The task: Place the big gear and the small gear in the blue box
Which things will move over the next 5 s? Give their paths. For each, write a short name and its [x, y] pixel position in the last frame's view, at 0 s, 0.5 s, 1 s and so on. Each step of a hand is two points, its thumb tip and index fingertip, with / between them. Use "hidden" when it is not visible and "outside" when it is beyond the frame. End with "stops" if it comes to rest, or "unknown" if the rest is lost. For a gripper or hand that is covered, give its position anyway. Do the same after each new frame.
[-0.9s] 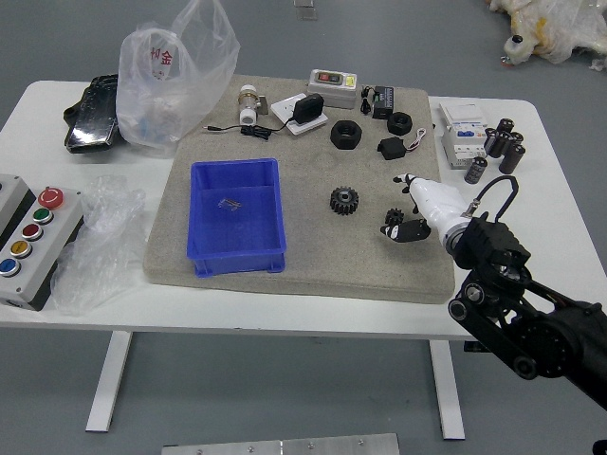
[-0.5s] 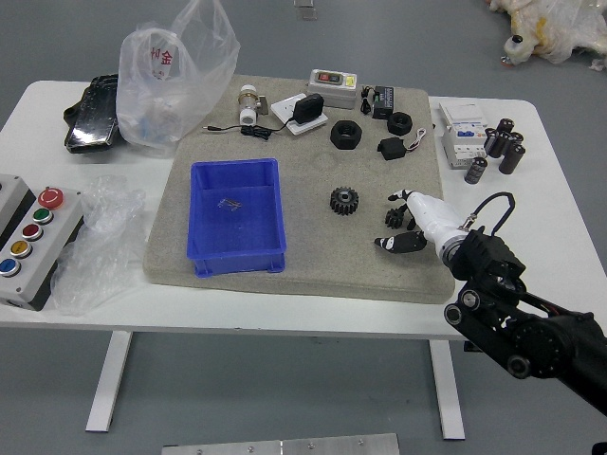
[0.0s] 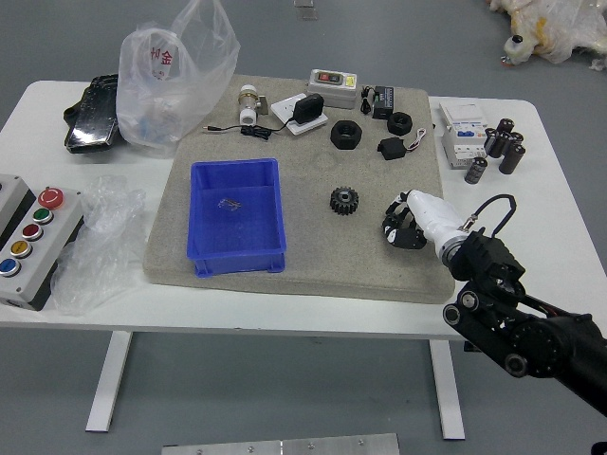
small black gear: [393, 223] [335, 181] [238, 212] [253, 226] [260, 225] [253, 239] [249, 248] stops
big black gear: [344, 200] [344, 200] [344, 200] [344, 200] [344, 200] [344, 200] [344, 200] [344, 200] [344, 201] [339, 185] [300, 171]
white and black robot hand: [388, 234]/[387, 212] [331, 193]/[328, 170] [240, 227]/[228, 201] [252, 239]/[243, 215] [260, 238]/[247, 210] [289, 205]/[282, 158] [326, 193]/[327, 135] [336, 215]/[347, 159] [334, 221]/[343, 181] [332, 202]/[338, 169] [298, 192]/[297, 152]

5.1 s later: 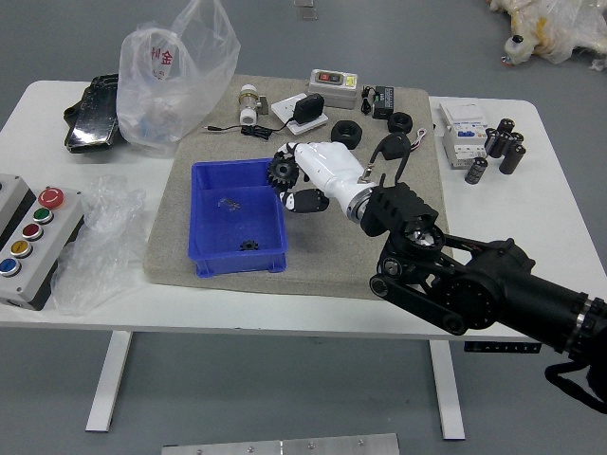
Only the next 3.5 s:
big black gear: [283, 173] [241, 211] [247, 215] [230, 205] [229, 198] stops
white and black robot hand: [283, 195]/[278, 154] [244, 237]/[232, 192] [249, 240]/[238, 193] [262, 221]/[257, 151] [319, 166]/[341, 103] [421, 120]/[451, 81] [515, 115]/[526, 79] [564, 132]/[563, 80]

